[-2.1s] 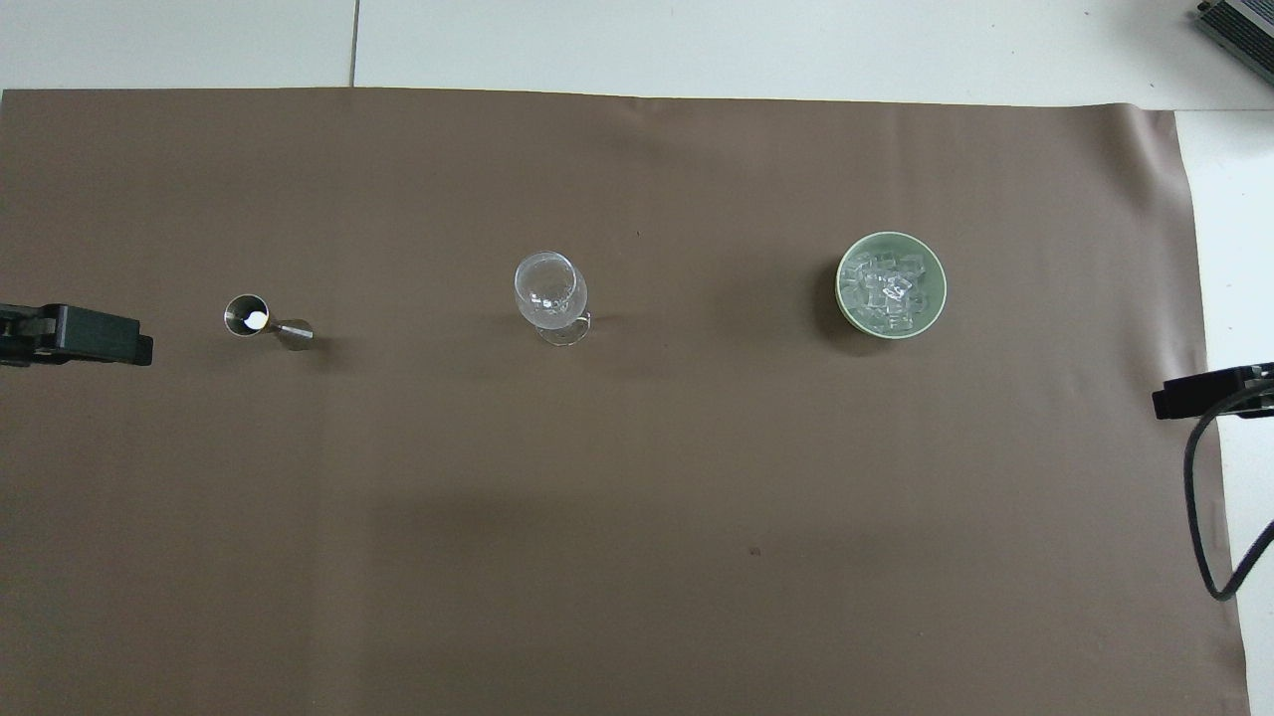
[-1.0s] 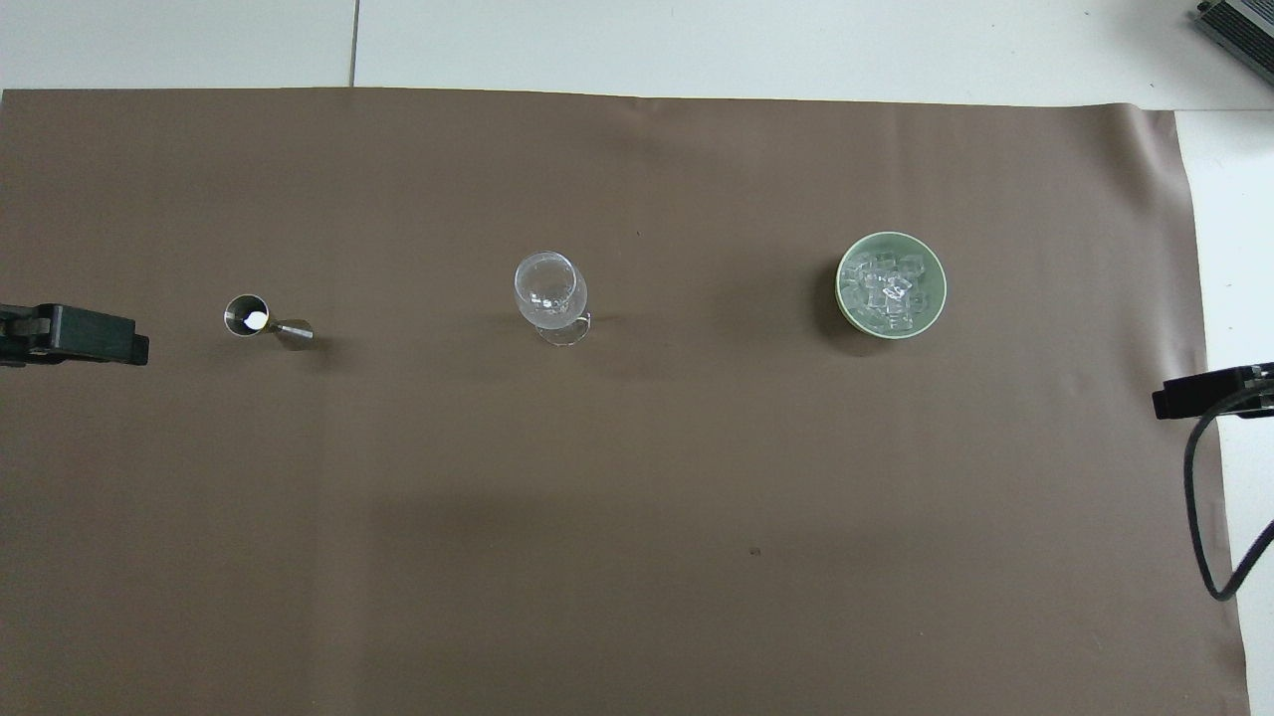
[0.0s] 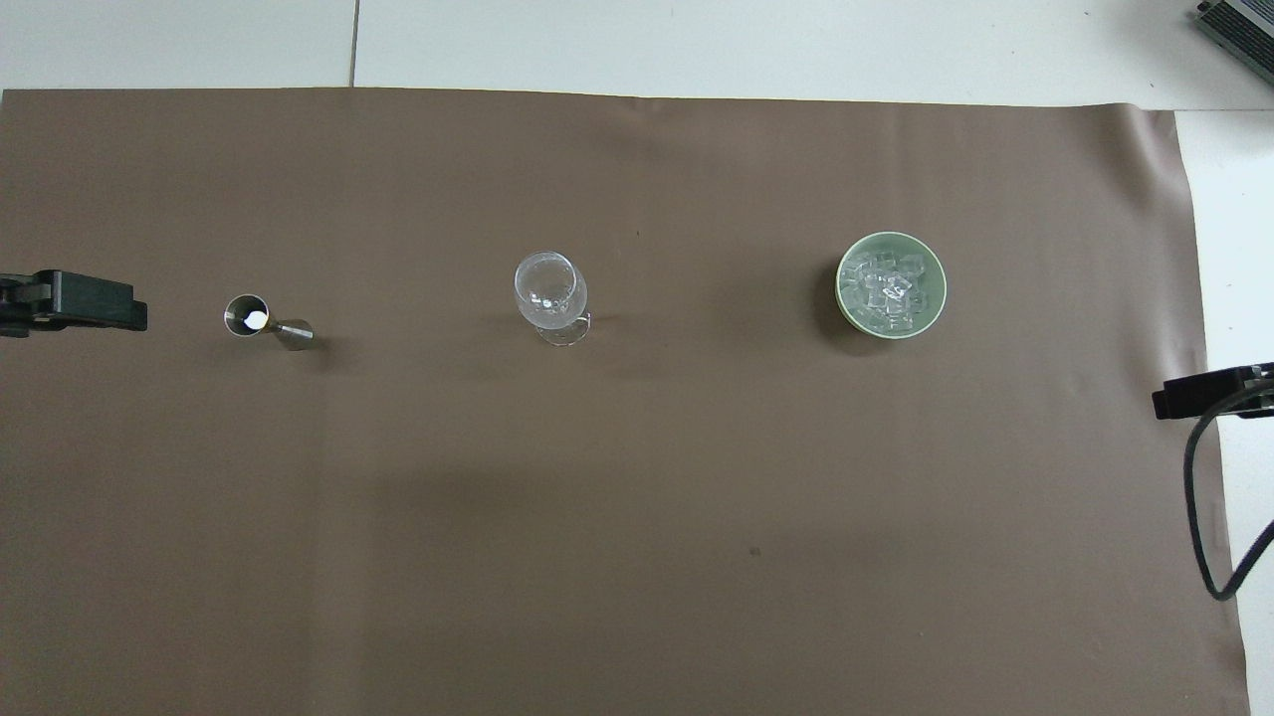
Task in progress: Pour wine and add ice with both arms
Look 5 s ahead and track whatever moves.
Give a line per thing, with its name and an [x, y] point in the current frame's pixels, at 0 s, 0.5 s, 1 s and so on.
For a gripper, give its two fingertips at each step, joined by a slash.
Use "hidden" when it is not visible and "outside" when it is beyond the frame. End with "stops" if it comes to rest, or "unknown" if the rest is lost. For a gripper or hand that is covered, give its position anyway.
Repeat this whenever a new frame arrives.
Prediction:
robot's left gripper: [134, 315]/[22, 323] [138, 303]/[40, 327] [117, 300]/[41, 352] [138, 293]/[90, 374] [174, 302]/[148, 385] [180, 297]/[171, 379] [183, 293]/[183, 373] [200, 302]/[203, 375] [219, 295]/[229, 364] [240, 298]/[250, 369] [266, 296]/[278, 364]

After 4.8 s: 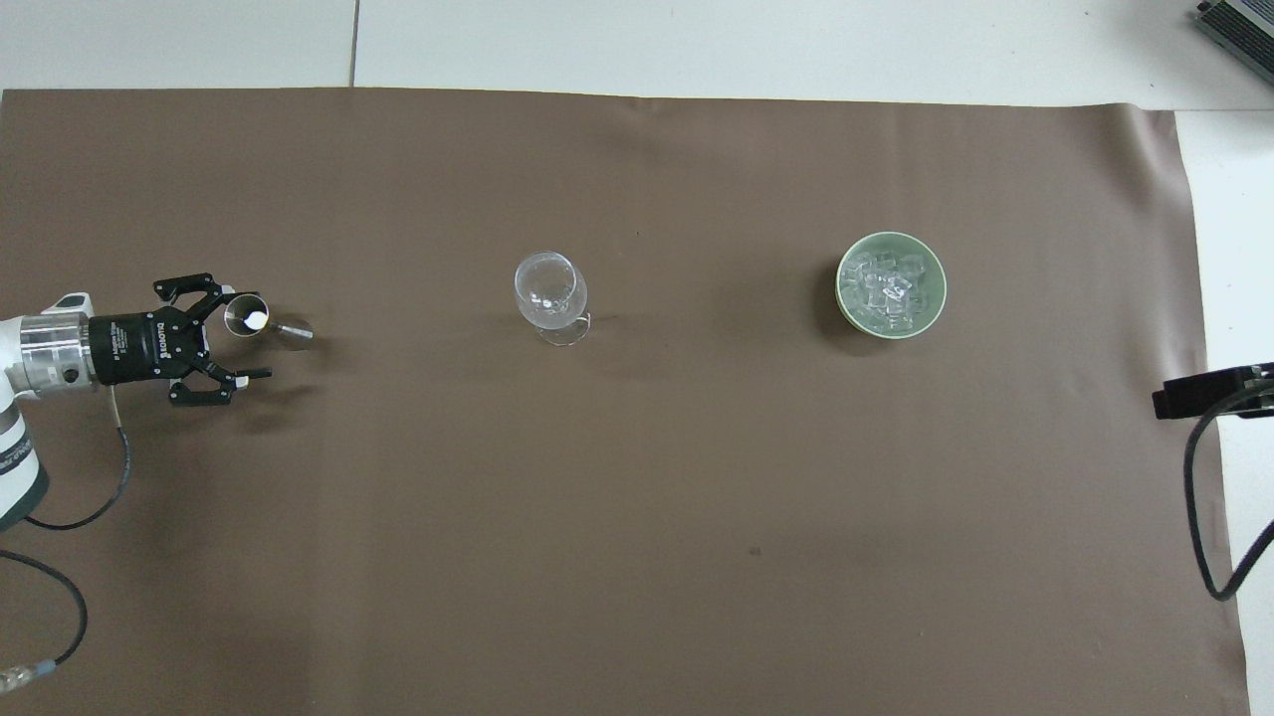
metal jigger: [269, 324] [269, 324] [269, 324] [269, 324] [269, 325] [269, 326] [271, 325] [273, 323] [282, 313] [310, 292] [363, 281]
robot's left gripper: [257, 297]/[269, 366] [275, 295]/[286, 363] [282, 303]/[291, 354] [286, 307]/[293, 348] [288, 312]/[293, 342] [290, 317]/[293, 336] [290, 318]/[293, 334] [294, 317]/[297, 333] [299, 304]/[301, 320] [330, 284]/[332, 302] [383, 271]/[385, 290]

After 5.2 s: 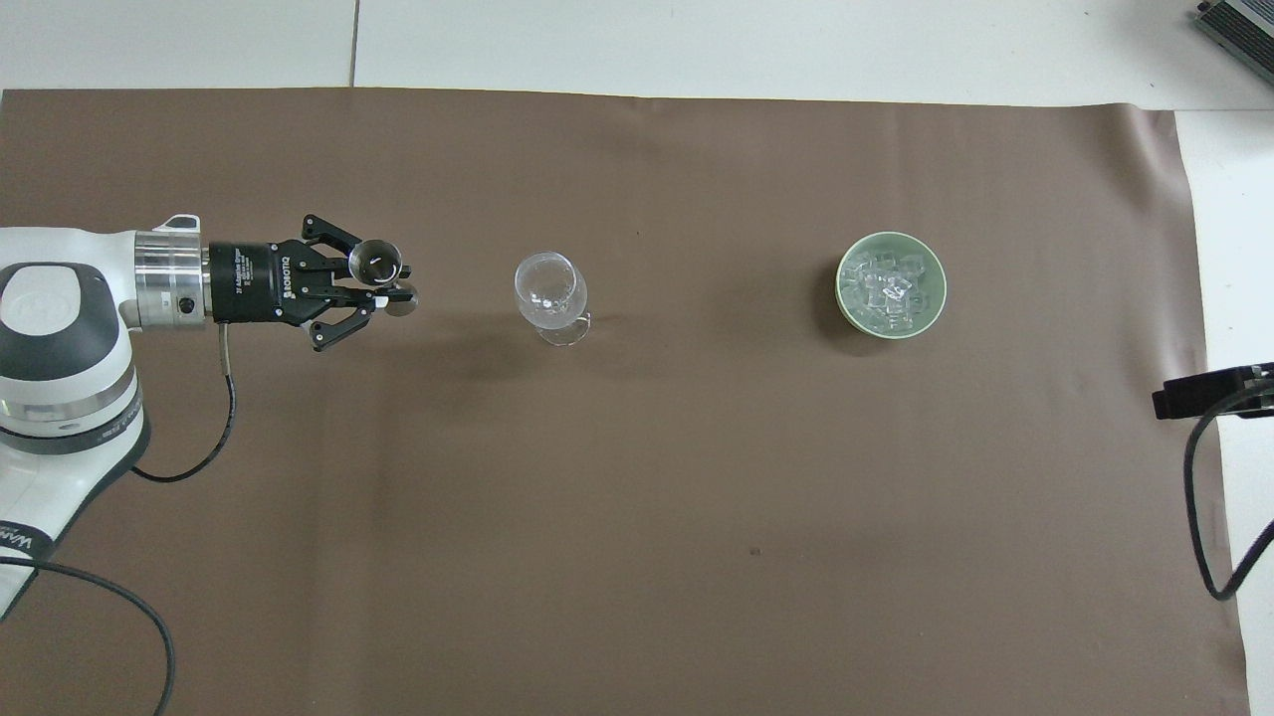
metal jigger: [386, 276] [417, 273] [444, 268] [458, 259] [465, 246] [473, 237] [482, 235] stops
robot's left gripper: [407, 271]/[409, 290] [437, 267]/[439, 286] [461, 260]/[464, 279] [464, 248]/[468, 267] [478, 237]/[483, 256] [478, 223]/[485, 242] [490, 224]/[496, 242] [494, 222]/[500, 241] [492, 219]/[497, 238] [498, 215]/[503, 234] [494, 207]/[498, 226]

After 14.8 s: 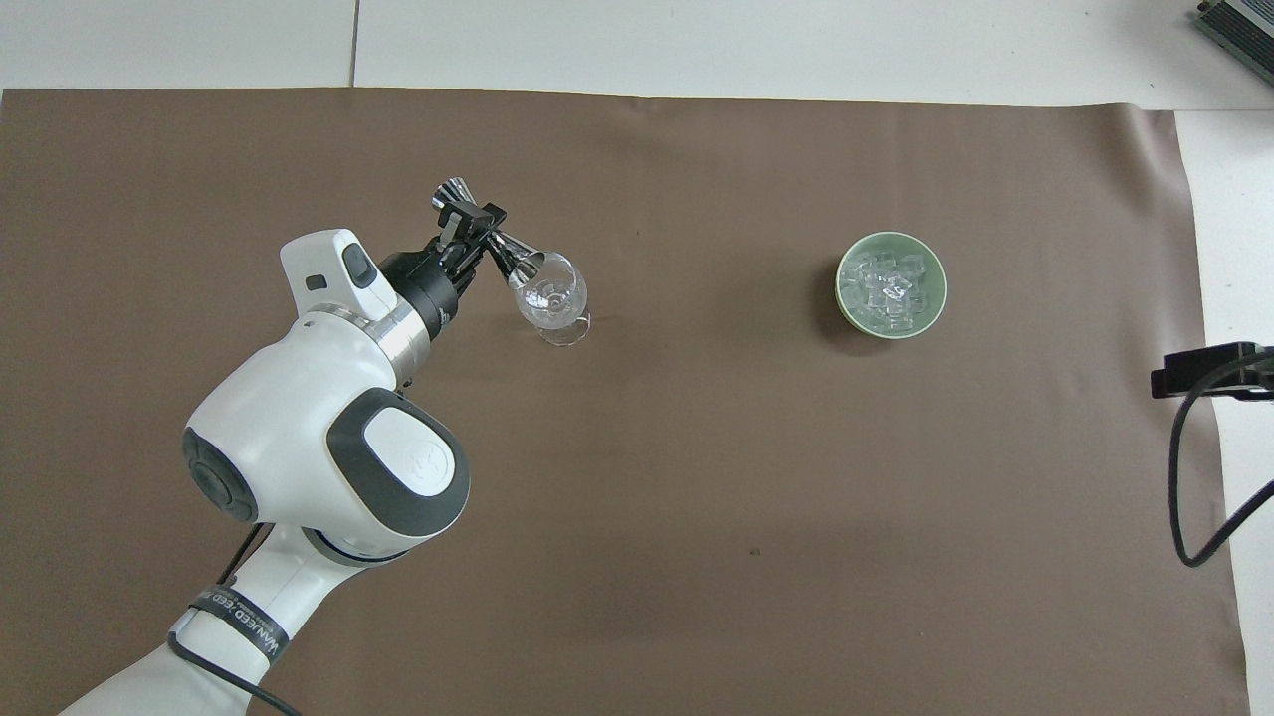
metal jigger: [490, 231] [492, 225] [490, 223] [490, 223] [488, 221] [488, 221] [495, 223] [464, 220] [391, 236] [346, 275] [322, 296]
robot's left gripper: [495, 207]/[490, 222] [496, 202]/[492, 217] [496, 200]/[491, 215] [495, 199]/[490, 214] [493, 198]/[489, 213] [492, 198]/[488, 213] [501, 201]/[497, 216] [466, 191]/[466, 210] [397, 215]/[400, 235] [363, 258]/[366, 278] [342, 287]/[345, 306]
robot's right gripper: [1261, 387]/[1149, 381] [1261, 387]/[1149, 381] [1252, 375]/[1142, 365] [1251, 373]/[1141, 363] [1250, 373]/[1141, 363] [1250, 373]/[1140, 363] [1249, 374]/[1140, 363] [1249, 374]/[1140, 364] [1133, 347]/[1033, 337] [975, 290]/[900, 280] [953, 289]/[883, 272]

